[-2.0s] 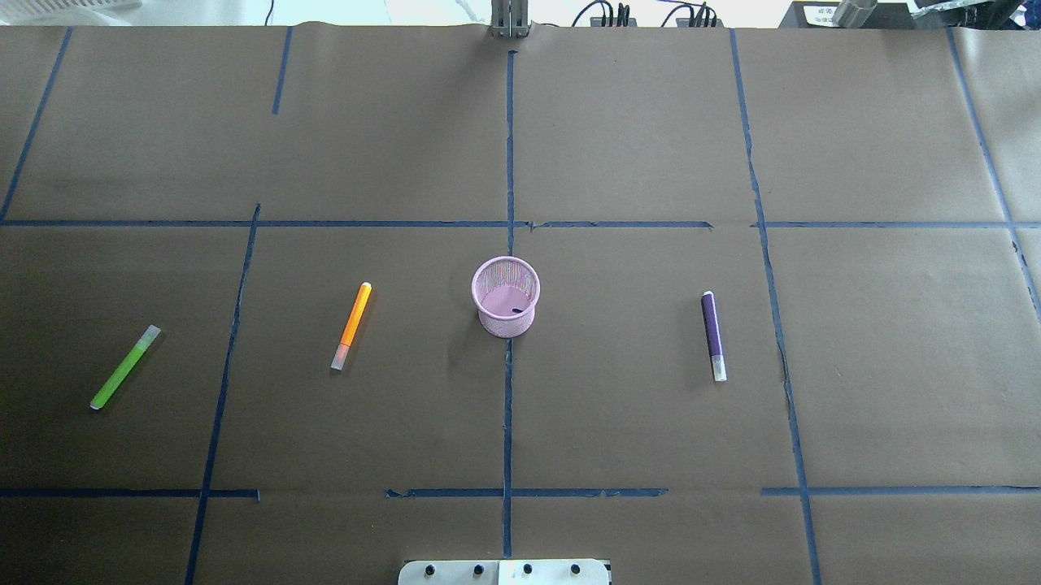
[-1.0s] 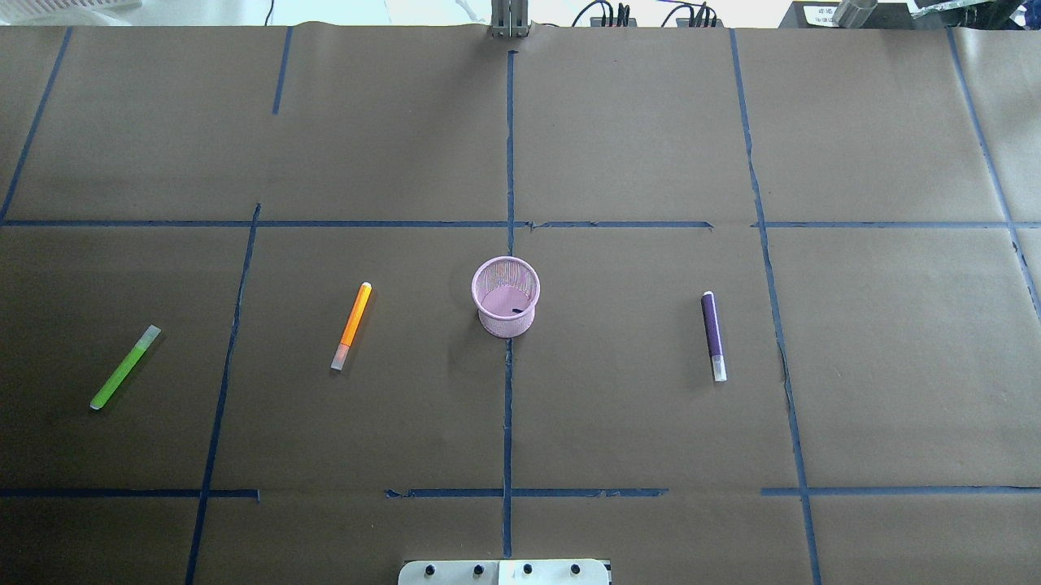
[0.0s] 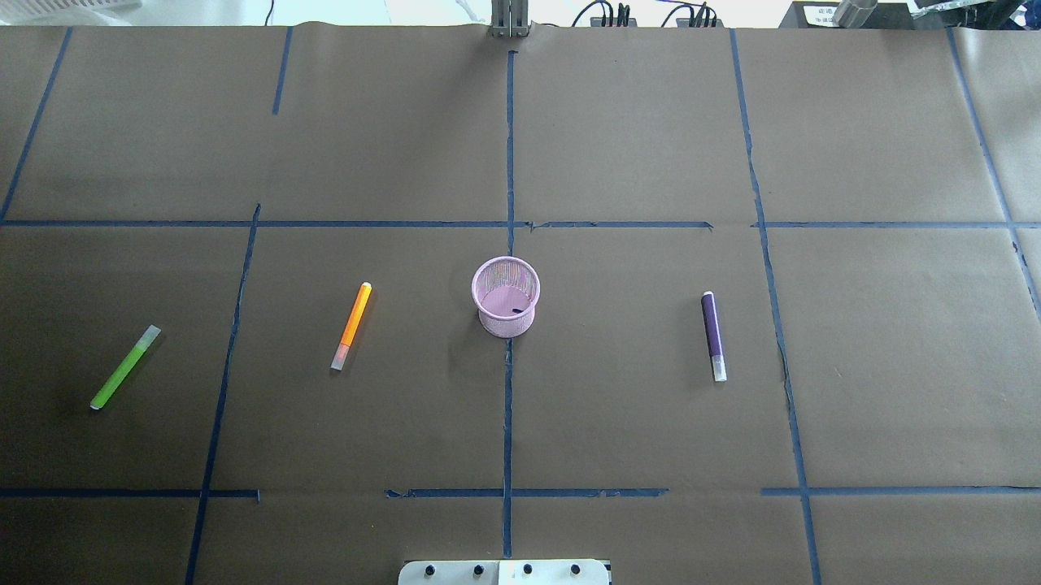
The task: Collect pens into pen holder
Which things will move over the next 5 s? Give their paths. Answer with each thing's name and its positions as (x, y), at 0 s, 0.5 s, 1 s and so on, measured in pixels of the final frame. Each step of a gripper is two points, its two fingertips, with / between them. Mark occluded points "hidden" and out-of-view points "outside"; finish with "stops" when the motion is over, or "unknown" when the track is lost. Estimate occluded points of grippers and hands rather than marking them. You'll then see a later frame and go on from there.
green highlighter pen: (125, 367) (125, 367) (125, 367) (125, 367) (125, 367) (125, 367) (125, 367) (125, 367) (126, 368) (132, 363) (151, 311)
robot's left gripper: outside (18, 227)/(62, 256) (68, 243)/(108, 275) (77, 254)/(118, 287) (78, 279)/(122, 309) (104, 312)/(149, 338) (118, 330)/(160, 354) (126, 340)/(164, 362) (128, 347)/(157, 365) (139, 352)/(148, 357) (157, 297)/(165, 302)

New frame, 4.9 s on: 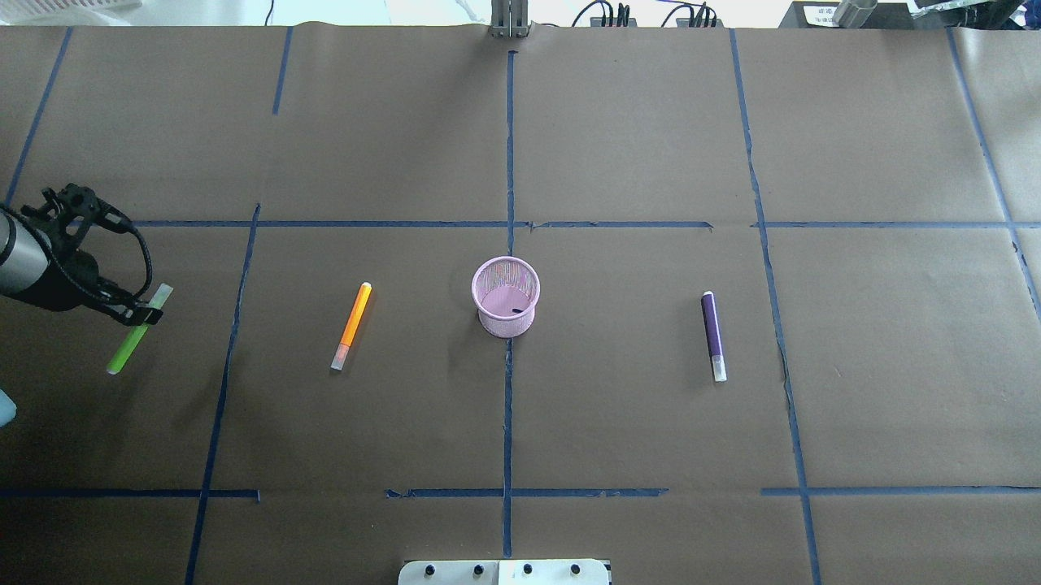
green highlighter pen: (140, 328) (209, 225) (337, 180) (443, 199) (494, 221) (513, 233) (508, 247) (509, 272) (511, 284) stops
robot's left gripper: (151, 311)/(159, 316) (215, 208)/(225, 213) (336, 159)/(347, 164) (440, 178)/(449, 182) (505, 215)/(515, 219) (507, 218)/(517, 222) (498, 226)/(509, 230) (485, 225)/(523, 241) (468, 210)/(517, 234) (406, 175)/(455, 198) (362, 199)/(410, 220)

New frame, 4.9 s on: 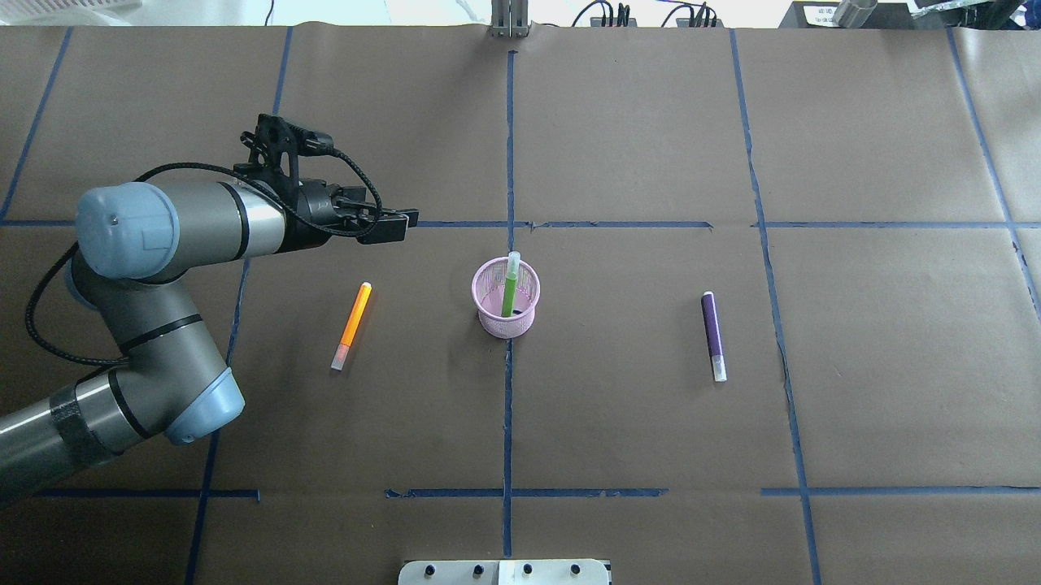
yellow highlighter pen: hidden hidden hidden hidden hidden hidden hidden hidden hidden (1010, 150) (883, 113)
robot's left gripper: (367, 195)/(414, 216) (354, 207)/(401, 227) (353, 208)/(400, 229) (350, 210)/(397, 230) (345, 213)/(392, 234) (343, 215)/(389, 235) (339, 216)/(385, 238) (338, 218)/(384, 240) (334, 233)/(383, 253) (328, 250)/(378, 269) (336, 281)/(385, 301)
robot's right gripper: outside outside outside outside outside outside outside outside outside (1017, 133)/(1024, 129) (850, 74)/(858, 72)

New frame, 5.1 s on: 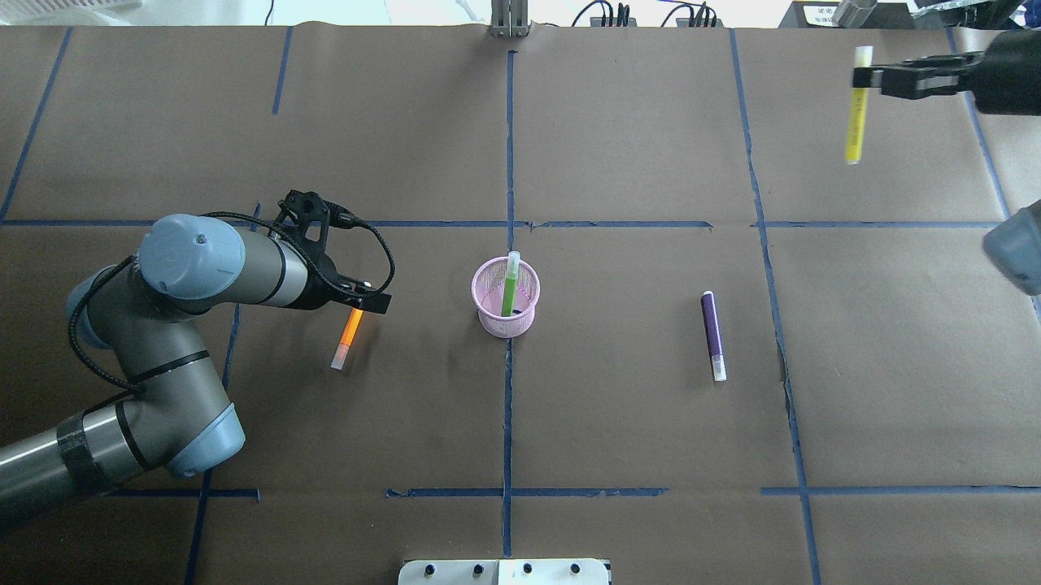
yellow highlighter pen: (857, 106) (721, 133) (605, 168) (543, 215) (511, 251) (507, 269) (503, 278) (497, 286) (492, 293) stops
robot's right gripper: (813, 77)/(821, 75) (678, 100)/(688, 98) (596, 140)/(606, 138) (530, 194)/(541, 191) (497, 240)/(508, 236) (500, 246)/(512, 242) (487, 250)/(515, 241) (467, 251)/(530, 229) (490, 231)/(556, 211) (498, 226)/(563, 206) (500, 223)/(566, 204)

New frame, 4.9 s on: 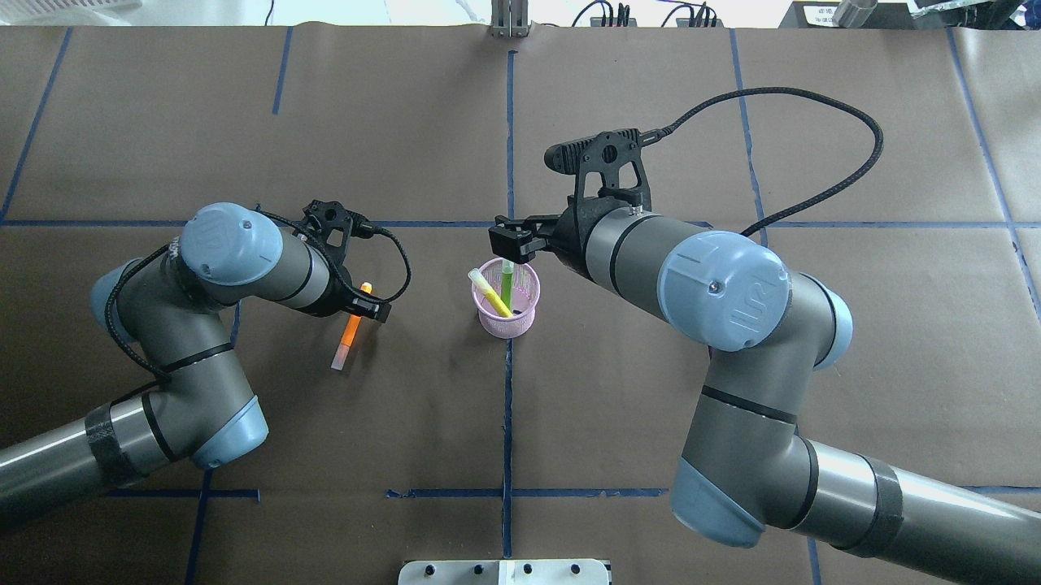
orange highlighter pen: (351, 327) (353, 327) (354, 307) (363, 274) (397, 229) (440, 233) (483, 237) (509, 236) (514, 237) (515, 252) (510, 283)
robot's left gripper: (350, 302)/(381, 314) (359, 307)/(370, 311) (359, 300)/(369, 303) (368, 251)/(378, 255) (402, 186)/(412, 189) (454, 199)/(463, 201) (491, 220)/(500, 223) (511, 209)/(521, 214) (514, 213)/(524, 218) (517, 233)/(526, 238) (509, 229)/(543, 247)
robot's right gripper: (500, 224)/(566, 204) (501, 222)/(567, 202) (503, 221)/(569, 202) (565, 222)/(630, 206) (658, 238)/(726, 231) (681, 252)/(749, 247) stops

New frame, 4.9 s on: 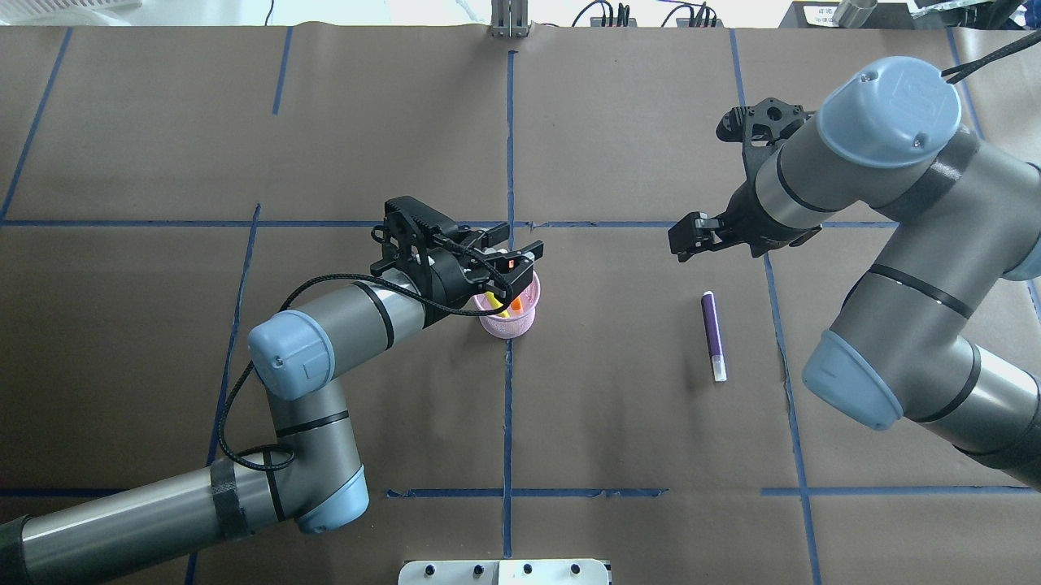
purple highlighter pen: (714, 336) (714, 336) (714, 336) (714, 336) (714, 336) (714, 336) (714, 336) (714, 336) (712, 334) (695, 302) (651, 242)
robot's left gripper: (511, 231)/(539, 246) (493, 202)/(543, 230) (422, 134)/(477, 159) (294, 104)/(343, 125) (231, 103)/(277, 129) (226, 107)/(272, 134) (226, 107)/(271, 134) (229, 108)/(271, 134) (230, 109)/(271, 134) (220, 103)/(263, 127) (155, 111)/(202, 139)
robot's right gripper: (682, 255)/(749, 250) (685, 259)/(752, 254) (676, 286)/(742, 285) (680, 292)/(740, 292) (681, 304)/(738, 302) (680, 307)/(733, 304) (685, 308)/(734, 305) (691, 308)/(726, 306) (700, 308)/(711, 308) (690, 279)/(701, 278) (644, 200)/(657, 199)

